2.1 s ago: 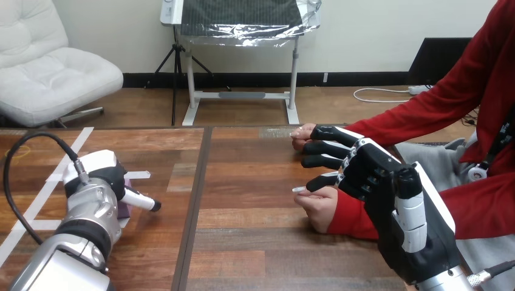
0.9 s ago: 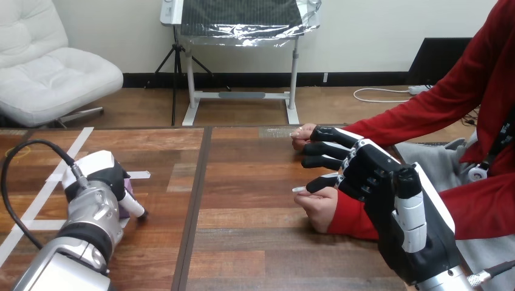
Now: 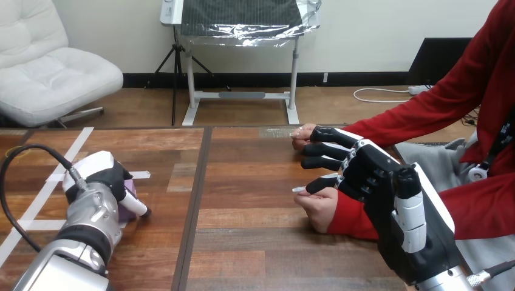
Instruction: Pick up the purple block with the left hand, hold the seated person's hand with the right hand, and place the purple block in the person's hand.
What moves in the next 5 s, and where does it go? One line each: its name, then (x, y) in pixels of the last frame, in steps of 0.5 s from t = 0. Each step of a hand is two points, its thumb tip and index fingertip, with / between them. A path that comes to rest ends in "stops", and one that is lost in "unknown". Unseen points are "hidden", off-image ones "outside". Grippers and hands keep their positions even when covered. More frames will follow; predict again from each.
purple block: (119, 199) (124, 202) (124, 203) (125, 203) (126, 203) (127, 203) (127, 200) (127, 195) (134, 182) (140, 162) (146, 152)
left robot hand: (149, 213)/(131, 178) (154, 216)/(134, 183) (155, 212)/(134, 184) (156, 209)/(135, 184) (157, 208)/(138, 185) (158, 206)/(140, 185) (158, 204)/(140, 182) (158, 197)/(140, 176) (164, 182)/(144, 163) (170, 159)/(148, 141) (174, 145)/(150, 129)
right robot hand: (405, 168)/(311, 135) (406, 168)/(311, 135) (406, 168)/(311, 135) (407, 168)/(312, 134) (408, 167)/(312, 134) (409, 167)/(312, 133) (409, 167)/(312, 133) (407, 167)/(313, 134) (404, 165)/(315, 133) (404, 154)/(327, 127) (400, 154)/(330, 124)

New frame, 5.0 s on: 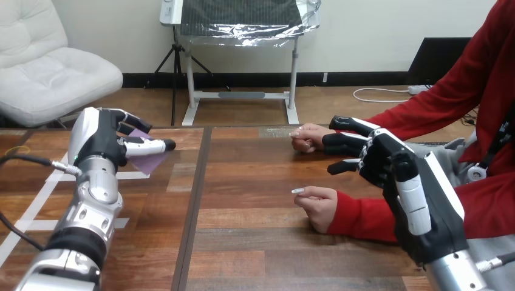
purple block: (146, 152) (146, 152) (145, 153) (147, 159) (151, 162) (152, 162) (154, 162) (154, 161) (155, 158) stops
right robot hand: (400, 154)/(330, 124) (387, 150)/(333, 118) (375, 147)/(334, 109) (365, 146)/(337, 103) (356, 156)/(338, 109) (347, 174)/(337, 122) (338, 193)/(337, 135) (343, 200)/(344, 144) (347, 206)/(347, 152) (350, 217)/(348, 165) (356, 227)/(352, 175)

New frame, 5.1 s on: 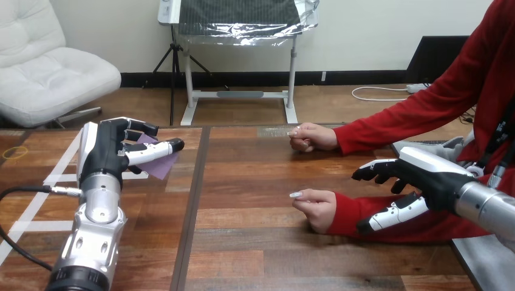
right robot hand: (357, 228)/(352, 177) (356, 233)/(349, 181) (364, 250)/(353, 196) (367, 255)/(354, 198) (367, 257)/(357, 196) (366, 257)/(358, 195) (363, 252)/(358, 194) (360, 245)/(359, 195) (358, 241)/(361, 195) stops

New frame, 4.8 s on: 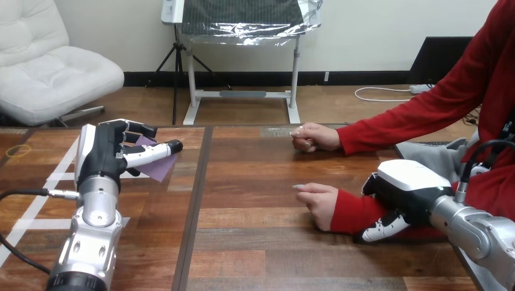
purple block: (156, 158) (155, 160) (155, 162) (156, 162) (156, 162) (158, 164) (164, 165) (177, 160) (190, 152) (200, 143) (210, 145)
left robot hand: (181, 145)/(156, 133) (181, 146)/(155, 134) (181, 148)/(155, 136) (182, 148)/(156, 136) (183, 148)/(157, 136) (184, 151)/(159, 138) (189, 151)/(164, 139) (201, 148)/(177, 136) (215, 140)/(190, 128) (226, 130)/(202, 118) (236, 133)/(212, 121)
right robot hand: (356, 238)/(364, 195) (356, 237)/(365, 194) (355, 236)/(364, 193) (354, 234)/(364, 192) (352, 232)/(364, 191) (352, 231)/(363, 189) (350, 227)/(362, 185) (343, 217)/(356, 175) (333, 205)/(346, 162) (324, 194)/(336, 150) (319, 188)/(333, 144)
person's left hand: (294, 187)/(296, 196) (295, 187)/(298, 197) (294, 188)/(296, 198) (292, 187)/(295, 197) (291, 187)/(295, 196) (290, 187)/(293, 196) (288, 184)/(287, 197) (284, 167)/(268, 192) (278, 145)/(251, 184) (271, 123)/(238, 177) (269, 115)/(234, 172)

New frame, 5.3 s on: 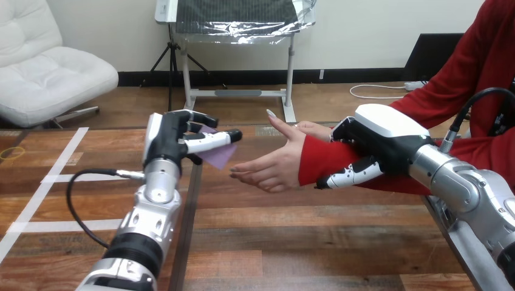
purple block: (216, 146) (229, 149) (241, 149) (250, 148) (257, 145) (260, 142) (262, 142) (263, 141) (266, 138) (266, 136) (263, 143)
left robot hand: (241, 134)/(217, 123) (255, 136)/(231, 125) (268, 137)/(245, 126) (283, 140)/(261, 129) (290, 136)/(266, 125) (292, 132)/(267, 122) (293, 133)/(269, 123) (293, 131)/(272, 120) (299, 121)/(278, 111) (290, 99)/(273, 96) (271, 83)/(257, 86)
right robot hand: (316, 184)/(331, 141) (312, 182)/(328, 138) (309, 184)/(324, 139) (306, 186)/(320, 141) stops
person's left hand: (267, 111)/(231, 169) (266, 114)/(229, 172) (266, 124)/(230, 177) (270, 137)/(236, 171) (272, 132)/(247, 166) (272, 129)/(248, 163) (272, 129)/(249, 163) (272, 128)/(251, 163) (270, 121)/(251, 160) (267, 118)/(250, 158) (261, 123)/(248, 165)

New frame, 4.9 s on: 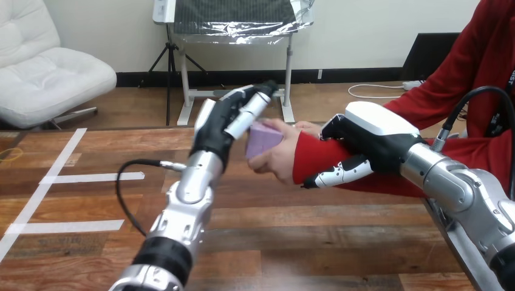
purple block: (263, 141) (262, 149) (257, 156) (259, 157) (263, 171) (266, 186) (269, 195) (269, 191) (275, 196) (288, 198) (297, 195)
left robot hand: (274, 83)/(259, 87) (257, 82)/(246, 85) (245, 92)/(233, 93) (237, 102)/(226, 104) (224, 110)/(215, 109) (211, 118)/(204, 114) (198, 125)/(193, 119) (193, 126)/(189, 118) (192, 127)/(188, 119) (189, 132)/(186, 123) (186, 135)/(186, 126)
right robot hand: (303, 183)/(320, 140) (302, 191)/(319, 145) (302, 196)/(319, 150) (300, 195)/(318, 152) (303, 200)/(318, 163) (306, 206)/(317, 174) (310, 208)/(315, 180) (312, 197)/(307, 172) (313, 187)/(308, 158) (318, 175)/(314, 143) (319, 163)/(314, 126)
person's left hand: (262, 121)/(248, 163) (259, 130)/(249, 171) (255, 137)/(248, 178) (256, 137)/(250, 179) (257, 151)/(255, 194) (258, 165)/(260, 209) (259, 173)/(263, 218) (260, 170)/(262, 214) (267, 175)/(268, 219) (281, 177)/(281, 223) (296, 175)/(286, 218)

